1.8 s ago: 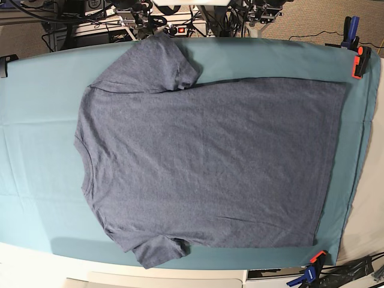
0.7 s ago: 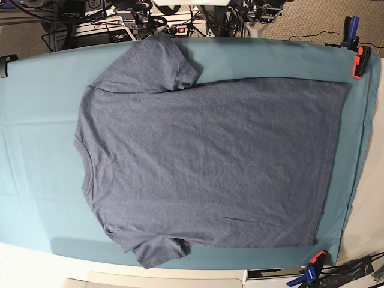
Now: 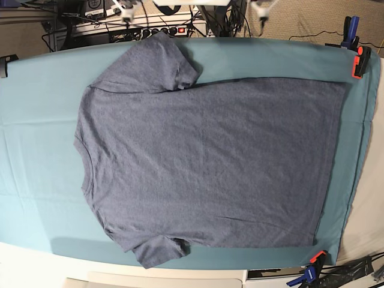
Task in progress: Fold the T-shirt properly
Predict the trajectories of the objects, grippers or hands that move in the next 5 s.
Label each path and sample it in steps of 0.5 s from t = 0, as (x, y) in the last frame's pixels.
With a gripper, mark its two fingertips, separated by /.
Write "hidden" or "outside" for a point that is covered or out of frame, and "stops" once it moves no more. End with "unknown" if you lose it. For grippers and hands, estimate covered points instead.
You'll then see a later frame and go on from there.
robot's left gripper: outside outside (338, 19)/(337, 18) (345, 61)/(344, 60) (334, 84)/(326, 69) (323, 71)/(316, 54) (325, 73)/(318, 57) (327, 72)/(320, 56) (349, 77)/(341, 62) (332, 77)/(326, 63) (328, 98)/(323, 85)
robot's right gripper: outside outside (70, 12)/(69, 13) (54, 63)/(53, 64) (62, 94)/(62, 95) (94, 73)/(91, 88) (95, 75)/(94, 89) (94, 79)/(94, 83) (102, 83)/(102, 83) (100, 90)/(100, 90) (104, 88)/(104, 89)

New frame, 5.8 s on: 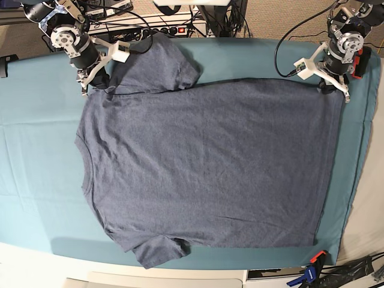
blue-grey T-shirt: (203, 156) (203, 155) (206, 150) (204, 144) (202, 137) (202, 130) (201, 127) (201, 128) (200, 130) (199, 132) (199, 139)
robot's left gripper: (325, 91)/(324, 90) (327, 86)/(327, 85) (330, 77)/(329, 76) (336, 74)/(335, 72) (329, 62)/(329, 61) (330, 49)/(329, 48) (329, 42)/(329, 41) (334, 47)/(334, 46) (331, 50)/(331, 49) (325, 79)/(325, 78) (327, 93)/(326, 91)
robot's right gripper: (98, 89)/(98, 90) (93, 81)/(93, 81) (94, 66)/(94, 67) (73, 65)/(73, 65) (75, 50)/(74, 50) (76, 37)/(76, 37) (77, 33)/(77, 34) (73, 35)/(73, 35) (70, 47)/(70, 48) (76, 84)/(76, 84) (74, 103)/(74, 104)

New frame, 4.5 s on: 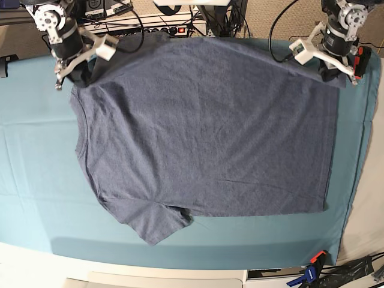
blue-grey T-shirt: (199, 132) (199, 139) (199, 145) (199, 148) (199, 150) (200, 150) (200, 151) stops
robot's left gripper: (325, 79)/(325, 78) (327, 93)/(326, 91) (333, 112)/(332, 111) (334, 111)/(334, 110) (329, 106)/(329, 105) (330, 106)/(329, 105) (332, 119)/(332, 118) (329, 125)/(328, 124) (334, 125)/(333, 124) (331, 126)/(331, 125) (331, 127)/(329, 124)
robot's right gripper: (76, 84)/(76, 84) (74, 103)/(74, 104) (103, 122)/(103, 122) (99, 134)/(98, 134) (97, 138)/(96, 139) (97, 146)/(97, 147) (97, 146)/(97, 147) (97, 146)/(97, 147) (93, 150)/(92, 150) (92, 149)/(92, 150) (94, 147)/(93, 148)

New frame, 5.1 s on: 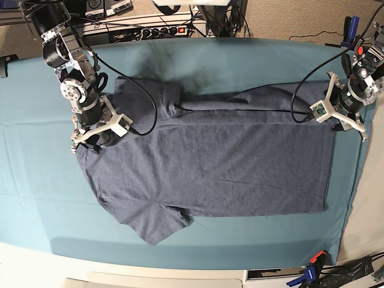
robot's left gripper: (333, 131)/(327, 119) (329, 131)/(321, 118) (302, 109)/(293, 95) (301, 109)/(292, 95) (301, 109)/(292, 95) (300, 109)/(292, 95) (302, 111)/(294, 97) stops
robot's right gripper: (98, 140)/(91, 152) (92, 131)/(84, 143) (109, 76)/(104, 90) (110, 73)/(107, 87) (106, 88)/(105, 92) (113, 102)/(113, 103) (134, 142)/(134, 143) (146, 154)/(145, 155) (156, 169)/(156, 170) (151, 171)/(148, 174) (135, 157)/(125, 165)

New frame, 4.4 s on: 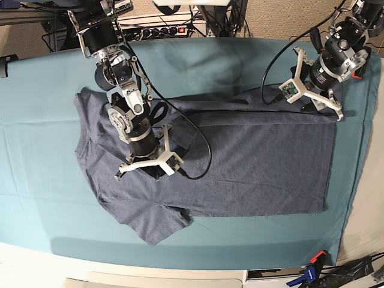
robot's left gripper: (302, 111)/(294, 97) (303, 111)/(294, 97) (304, 90)/(297, 76) (313, 96)/(305, 78) (317, 96)/(309, 79) stops
robot's right gripper: (150, 173)/(150, 174) (127, 169)/(117, 176) (127, 116)/(118, 127) (81, 83)/(74, 96) (78, 89)/(71, 101) (79, 86)/(72, 99) (73, 94)/(66, 106) (75, 98)/(69, 111) (79, 93)/(74, 106) (80, 93)/(75, 106) (78, 100)/(77, 101)

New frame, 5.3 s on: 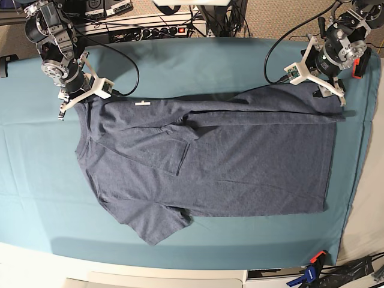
blue-grey T-shirt: (202, 157) (202, 157) (203, 157) (203, 153) (205, 149) (204, 145) (202, 138) (203, 133) (203, 129) stops
robot's left gripper: (316, 96)/(307, 79) (329, 102)/(321, 86) (335, 92)/(335, 90) (338, 96)/(337, 95) (340, 85)/(339, 84) (342, 82)/(341, 81) (343, 81)/(343, 80) (342, 65)/(342, 63) (341, 61)/(341, 60) stops
robot's right gripper: (78, 100)/(77, 101) (78, 110)/(78, 112) (73, 111)/(72, 112) (73, 93)/(72, 94) (71, 91)/(70, 93) (67, 83)/(67, 84) (60, 75)/(59, 77) (60, 75)/(59, 77) (60, 68)/(60, 70) (60, 68)/(60, 70) (63, 65)/(62, 66)

